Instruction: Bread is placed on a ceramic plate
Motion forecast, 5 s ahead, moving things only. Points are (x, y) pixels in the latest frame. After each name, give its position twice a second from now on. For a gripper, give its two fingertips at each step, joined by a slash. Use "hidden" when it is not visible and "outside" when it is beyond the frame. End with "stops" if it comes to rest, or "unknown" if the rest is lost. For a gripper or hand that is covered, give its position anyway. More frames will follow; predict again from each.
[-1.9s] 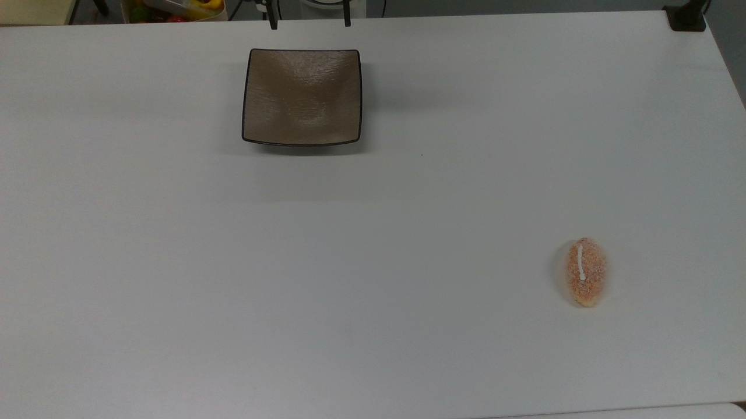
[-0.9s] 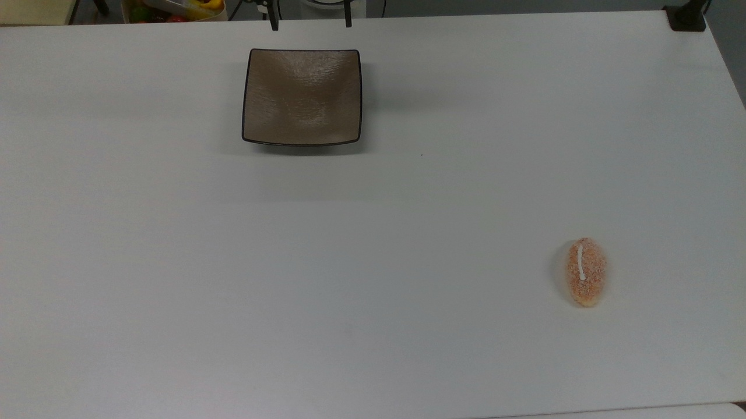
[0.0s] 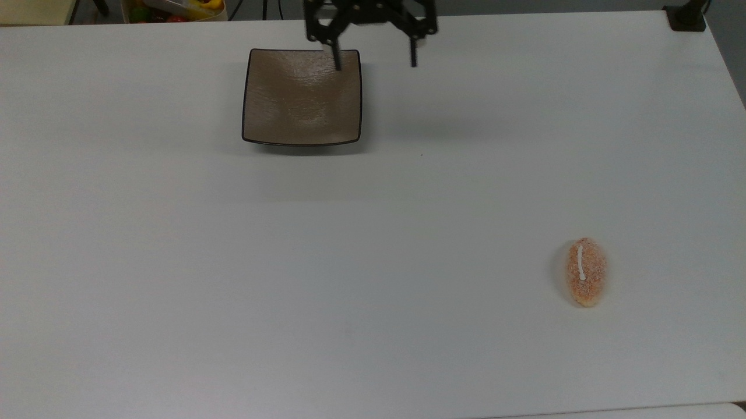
oval bread roll: (586, 272) (586, 272) (586, 272) (586, 272) (586, 272) (586, 272) (586, 272) (587, 274) (595, 271) (587, 252) (536, 214)
gripper: (342, 66)/(410, 63) (435, 128)/(506, 127) (502, 190)/(571, 185) (542, 222)/(606, 214) (557, 248)/(614, 238) (563, 258)/(616, 247) (560, 266)/(609, 254) (572, 268)/(600, 261) (578, 266)/(603, 260) (572, 246)/(600, 240) (526, 208)/(553, 206)

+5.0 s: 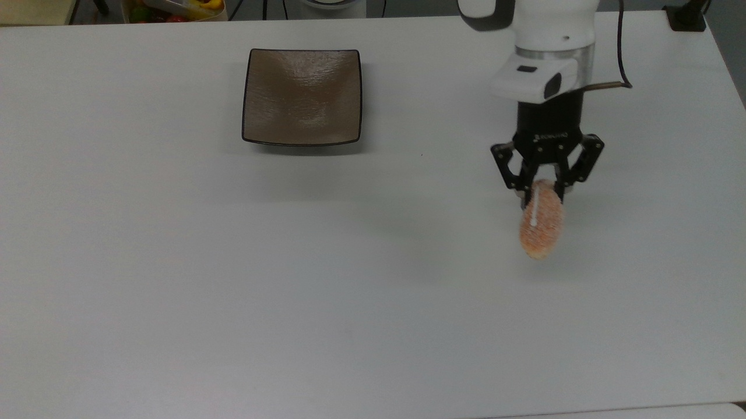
oval bread roll: (541, 219) (469, 140) (402, 71) (341, 53) (311, 57) (303, 84) (304, 98) stops
gripper: (529, 211)/(556, 208) (451, 129)/(479, 132) (392, 63)/(419, 63) (328, 42)/(353, 39) (291, 38)/(315, 34) (292, 77)/(315, 73) (293, 93)/(316, 88) (289, 91)/(323, 83) (282, 87)/(328, 78) (268, 49)/(323, 39) outside

